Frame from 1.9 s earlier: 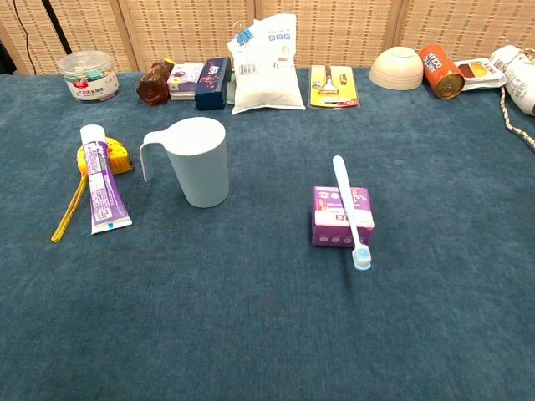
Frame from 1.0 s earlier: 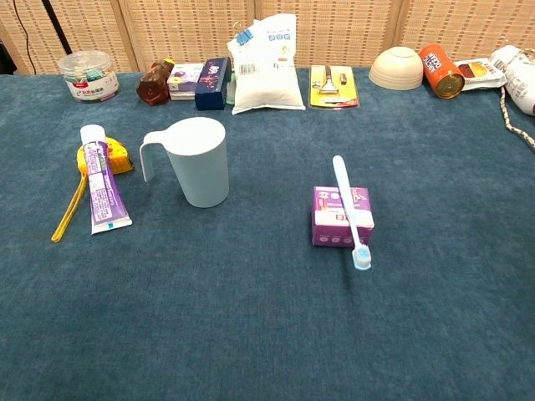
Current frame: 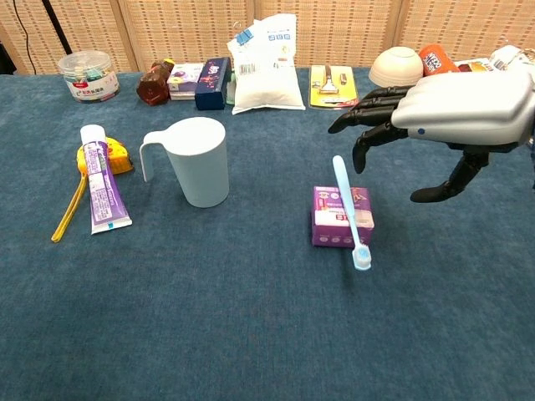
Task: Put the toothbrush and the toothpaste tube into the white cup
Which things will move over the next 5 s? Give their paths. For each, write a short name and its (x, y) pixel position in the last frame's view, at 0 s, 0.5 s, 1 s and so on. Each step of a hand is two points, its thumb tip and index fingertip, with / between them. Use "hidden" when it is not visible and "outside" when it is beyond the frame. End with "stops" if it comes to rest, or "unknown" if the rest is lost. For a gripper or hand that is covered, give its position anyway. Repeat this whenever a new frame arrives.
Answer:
light blue toothbrush: (350, 213) (350, 213) (350, 213) (350, 213) (346, 213) (344, 212) (342, 212) (343, 209) (351, 198) (354, 171) (327, 112)
right robot hand: (412, 197)/(359, 171) (378, 195)/(341, 181) (365, 206)/(330, 194) (359, 212)/(328, 200) (351, 217)/(330, 208) (348, 216)/(337, 209) (344, 216)/(337, 211) (346, 215)/(338, 208) (354, 203)/(346, 196) (358, 173)/(348, 164) (338, 118)/(323, 104)

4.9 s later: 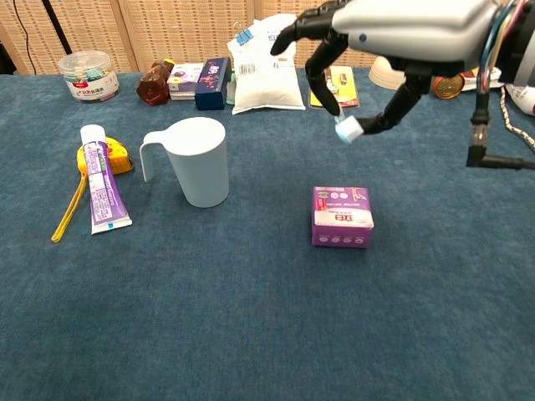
light blue toothbrush: (344, 122) (262, 70) (185, 52) (143, 76) (153, 90) (169, 114) (168, 137) stops
left robot hand: outside outside outside outside outside outside outside outside outside (0, 138)/(34, 83) (0, 128)/(53, 73)
right robot hand: (354, 127)/(338, 114) (271, 82)/(262, 66) (193, 67)/(190, 50) (149, 90)/(148, 75) (156, 102)/(157, 88) (181, 109)/(177, 95) (219, 85)/(208, 56) (355, 46)/(349, 0) outside outside outside

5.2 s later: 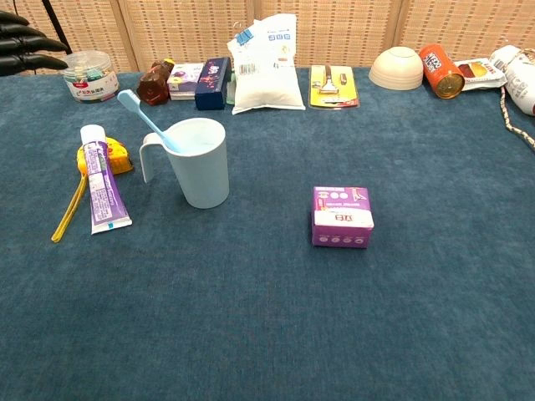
purple toothpaste tube: (102, 179) (102, 179) (102, 179) (101, 178) (92, 165) (37, 104) (21, 31) (104, 30) (166, 81) (159, 86) (154, 99)
left robot hand: (0, 121)/(66, 66) (46, 162)/(123, 120) (82, 172)/(141, 142) (87, 173)/(116, 161) (74, 156)/(96, 147) (14, 97)/(22, 79) (0, 27)/(1, 13) (72, 23)/(98, 4) (137, 72)/(172, 62) (134, 78)/(167, 69) (129, 90)/(161, 83)

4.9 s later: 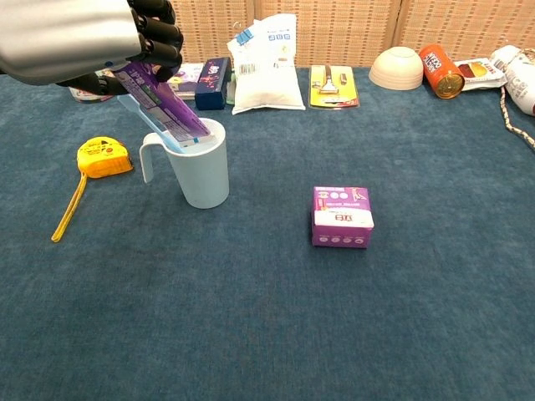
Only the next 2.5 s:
purple toothpaste tube: (151, 94) (163, 119) (179, 134) (188, 143) stops
left robot hand: (127, 86)/(160, 79) (136, 108)/(168, 100) (157, 124)/(203, 109) (166, 128)/(242, 97) (131, 60)/(207, 18) outside

